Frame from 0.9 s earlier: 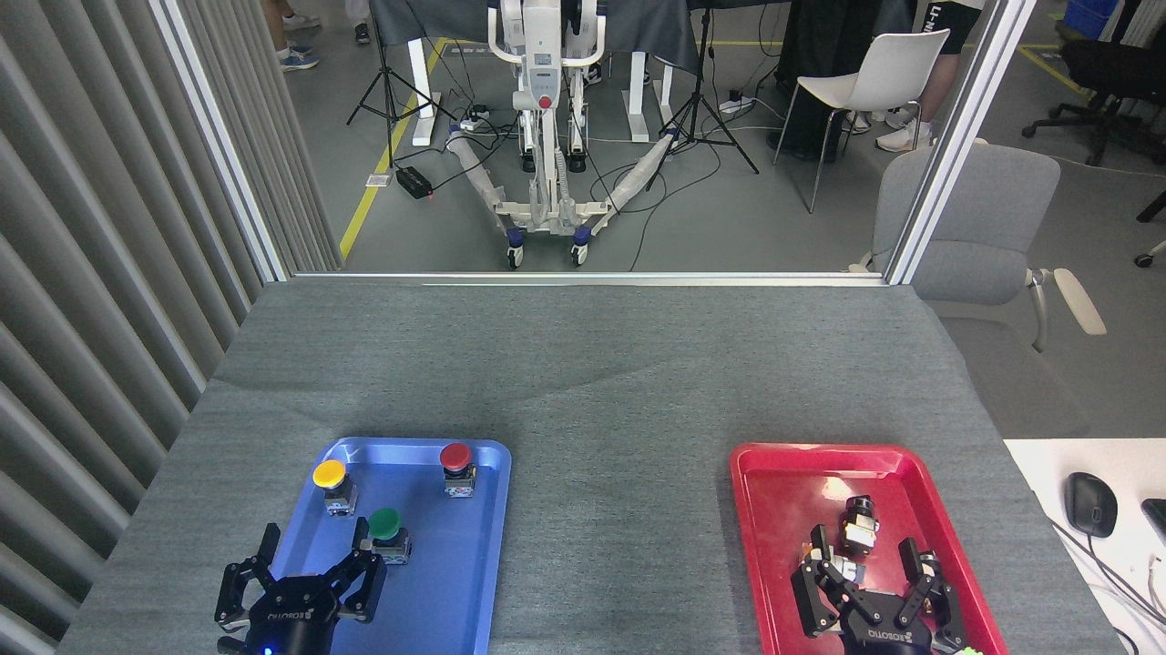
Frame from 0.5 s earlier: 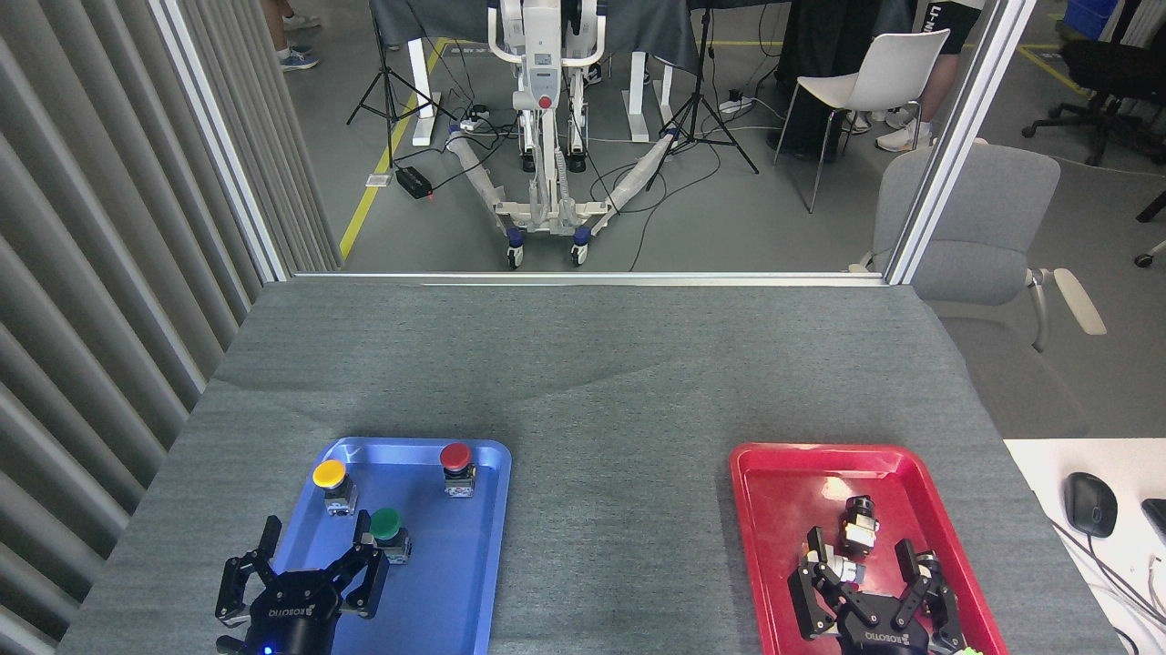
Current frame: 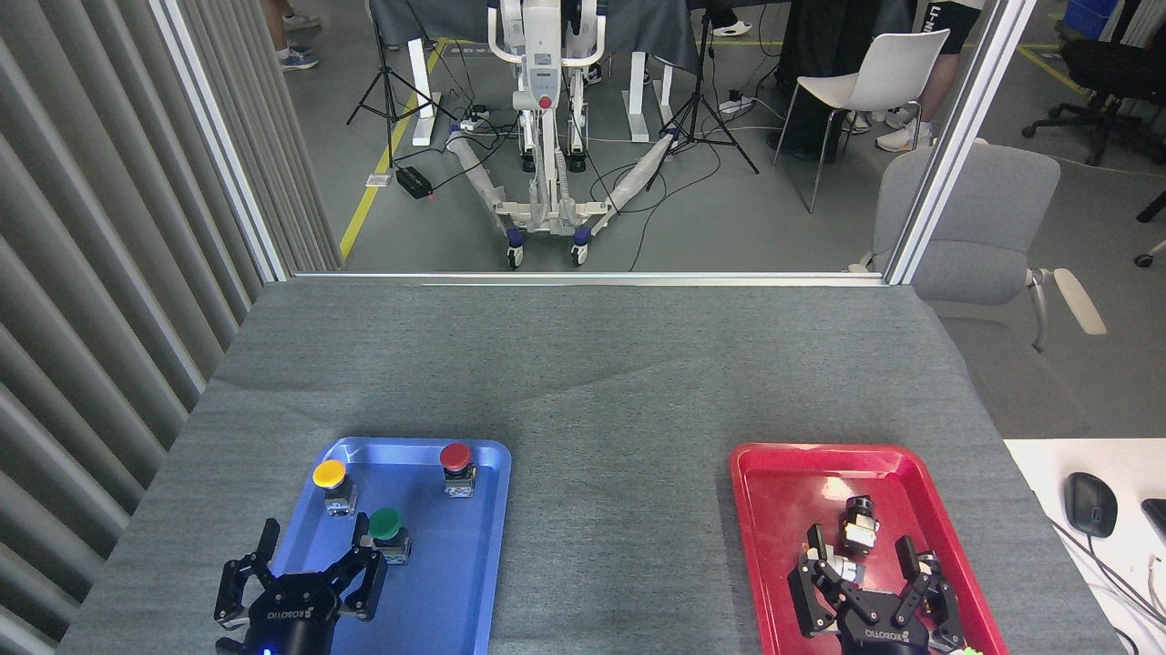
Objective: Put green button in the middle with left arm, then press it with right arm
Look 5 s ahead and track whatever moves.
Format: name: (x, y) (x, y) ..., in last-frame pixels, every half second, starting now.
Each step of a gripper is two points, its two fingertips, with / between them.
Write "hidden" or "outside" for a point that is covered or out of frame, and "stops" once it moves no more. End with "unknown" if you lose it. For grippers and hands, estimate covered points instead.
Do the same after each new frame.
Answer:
green push button: (388, 537) (388, 537) (388, 537) (388, 537) (388, 537) (388, 537) (388, 537) (416, 525) (535, 521) (619, 533) (636, 540)
robot's left gripper: (271, 515)/(354, 508) (270, 522)/(353, 516) (271, 524)/(354, 517) (271, 525)/(354, 518) (299, 539)/(377, 537) (326, 540)/(397, 541) (341, 517)/(399, 518) (405, 516)/(405, 516) (585, 479)/(585, 479) (630, 505)/(636, 508) (614, 499)/(670, 541)
robot's right gripper: (898, 535)/(816, 526) (887, 537)/(806, 529) (871, 539)/(791, 533) (861, 536)/(779, 535) (845, 534)/(764, 536) (841, 534)/(760, 537) (839, 534)/(759, 536) (829, 533)/(748, 537) (817, 518)/(738, 522) (807, 517)/(728, 522) (804, 517)/(725, 523)

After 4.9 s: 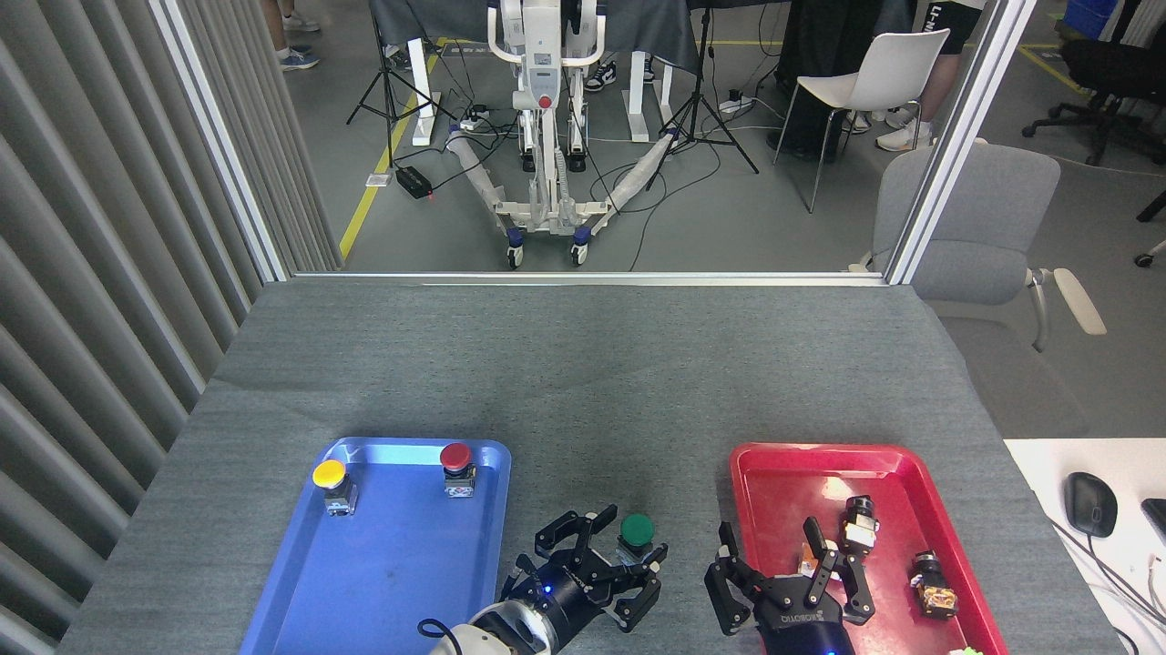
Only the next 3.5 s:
robot's left gripper: (612, 501)/(668, 542) (420, 482)/(498, 499) (327, 522)/(408, 521) (332, 507)/(413, 510) (350, 494)/(430, 504) (339, 511)/(418, 524) stops
robot's right gripper: (804, 517)/(726, 523) (787, 524)/(711, 530) (695, 514)/(688, 515) (635, 504)/(635, 504) (627, 525)/(626, 525) (639, 501)/(633, 502) (770, 518)/(692, 522) (864, 544)/(780, 542)

